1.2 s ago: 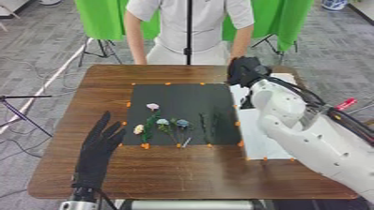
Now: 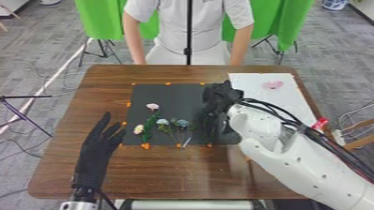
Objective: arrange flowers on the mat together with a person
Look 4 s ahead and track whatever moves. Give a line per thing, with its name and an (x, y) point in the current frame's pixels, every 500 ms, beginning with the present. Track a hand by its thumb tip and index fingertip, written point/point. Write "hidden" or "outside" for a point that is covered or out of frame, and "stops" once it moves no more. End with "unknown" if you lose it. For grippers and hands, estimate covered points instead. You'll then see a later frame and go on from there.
pink butterfly: (272, 85) (272, 85) (272, 85) (272, 85) (272, 85) hidden hidden (224, 118) (224, 118)
left robot hand: (108, 113)/(119, 124) (106, 114)/(117, 124) (104, 115)/(114, 125) (102, 117)/(113, 126) (102, 117)/(113, 127) (98, 117)/(110, 127) (96, 116)/(109, 125) stops
right robot hand: (207, 107)/(205, 100) (218, 94)/(214, 96) (229, 82)/(223, 91) (251, 97)/(244, 107) (251, 92)/(243, 103) stops
human hand on the left: outside outside outside outside (266, 68)/(262, 72) (252, 99)/(247, 102) (250, 82)/(244, 86) (211, 68)/(205, 72) (153, 62)/(148, 67)

